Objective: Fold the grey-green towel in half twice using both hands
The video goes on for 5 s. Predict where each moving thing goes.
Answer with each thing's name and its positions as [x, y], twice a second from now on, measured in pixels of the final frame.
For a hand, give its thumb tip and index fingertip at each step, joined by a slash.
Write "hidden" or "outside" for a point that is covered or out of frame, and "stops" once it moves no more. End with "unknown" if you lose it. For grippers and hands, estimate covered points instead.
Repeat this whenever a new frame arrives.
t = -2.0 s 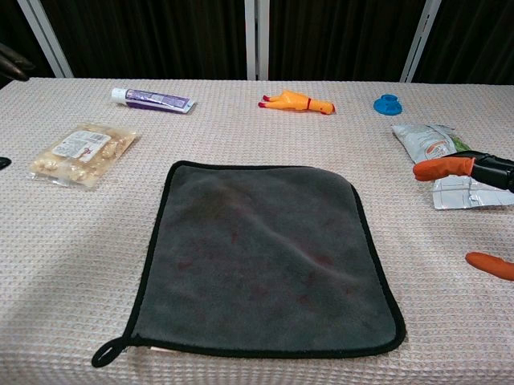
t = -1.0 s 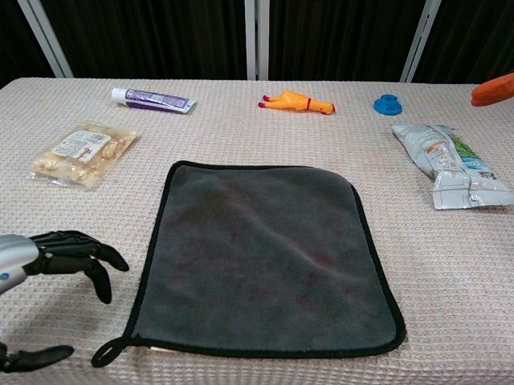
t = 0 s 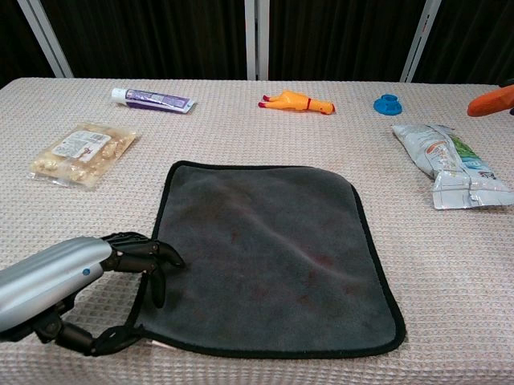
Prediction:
grey-green towel: [267, 258] [267, 258] [267, 255] [266, 256] [264, 251] [252, 219] [247, 206] [248, 205] [250, 204] [256, 206] [257, 205]
left robot hand: [143, 331]/[159, 306] [149, 326]/[150, 313] [149, 313]/[148, 301] [148, 310]/[147, 298] [142, 299]/[141, 285] [124, 226]/[123, 212] [134, 186]/[130, 174] [145, 169]/[143, 159] [149, 166]/[149, 157] [146, 163]/[150, 153] [108, 144]/[100, 133]
right robot hand: [512, 192]/[468, 113] [504, 225]/[455, 153] [457, 318]/[420, 283] [398, 339]/[381, 326] [383, 330]/[377, 323] [366, 258]/[363, 250] [350, 209]/[350, 200] [335, 190]/[336, 182] [337, 176]/[338, 168] [336, 174]/[337, 167] [334, 168]/[336, 161]

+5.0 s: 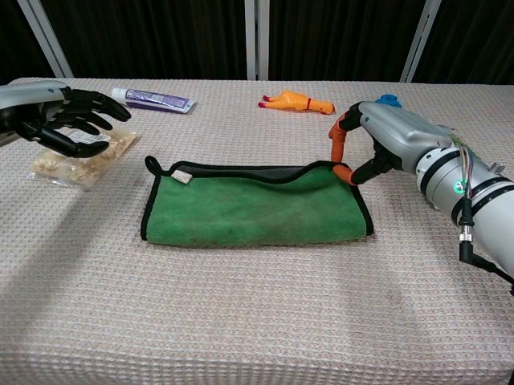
grey-green towel: [257, 205] [259, 201] [261, 199] [261, 201] [261, 201] [261, 201] [261, 201] [299, 194] [285, 197] [262, 201] [258, 201]
left robot hand: [108, 144]/[100, 133] [69, 155]/[72, 135] [43, 163]/[51, 136] [22, 166]/[31, 134] [4, 167]/[13, 138] [1, 168]/[4, 137] [0, 168]/[0, 137] [0, 165]/[0, 133] outside outside outside
right robot hand: [334, 168]/[336, 161] [341, 167]/[343, 160] [349, 166]/[339, 150] [371, 184]/[339, 146] [376, 197]/[347, 175] [366, 203]/[334, 182] [358, 195]/[333, 184] [395, 169]/[369, 164] [332, 164]/[306, 162] [254, 174]/[232, 172] [241, 182]/[173, 152]

